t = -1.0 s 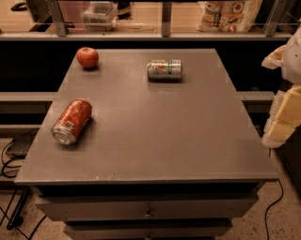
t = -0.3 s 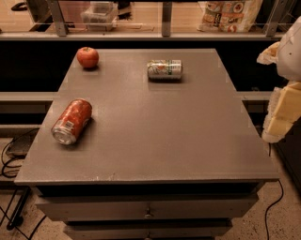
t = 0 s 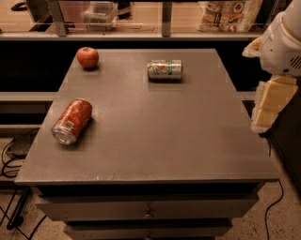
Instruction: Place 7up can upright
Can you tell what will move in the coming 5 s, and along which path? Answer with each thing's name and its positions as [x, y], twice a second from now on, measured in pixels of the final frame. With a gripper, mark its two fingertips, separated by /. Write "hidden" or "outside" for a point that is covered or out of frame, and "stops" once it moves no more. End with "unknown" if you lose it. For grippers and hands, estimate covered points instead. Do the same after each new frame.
robot gripper with yellow fingers: [257, 129]/[245, 53] [239, 115]/[225, 46] [224, 112]/[211, 45] [200, 100]/[189, 40] [189, 97]/[179, 41] [183, 98]/[174, 45] [180, 97]/[170, 48] [178, 95]/[166, 52] [176, 95]/[163, 58] [174, 92]/[165, 66] [169, 82]/[166, 67]

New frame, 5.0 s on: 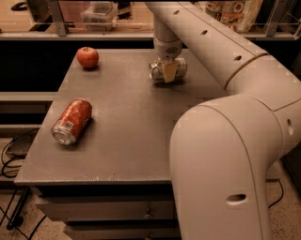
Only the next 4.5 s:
silver and green 7up can: [168, 70] [169, 62] [172, 58] [174, 60] [178, 64] [181, 68] [182, 73] [182, 80] [181, 84] [182, 84]
robot gripper with yellow fingers: [169, 82]/[166, 67] [170, 75]/[167, 59] [170, 72]/[167, 55] [171, 74]/[170, 55] [172, 77]/[172, 56] [173, 79]/[175, 59] [173, 82]/[177, 62] [172, 87]/[179, 68] [171, 91]/[180, 74] [171, 101]/[183, 73]

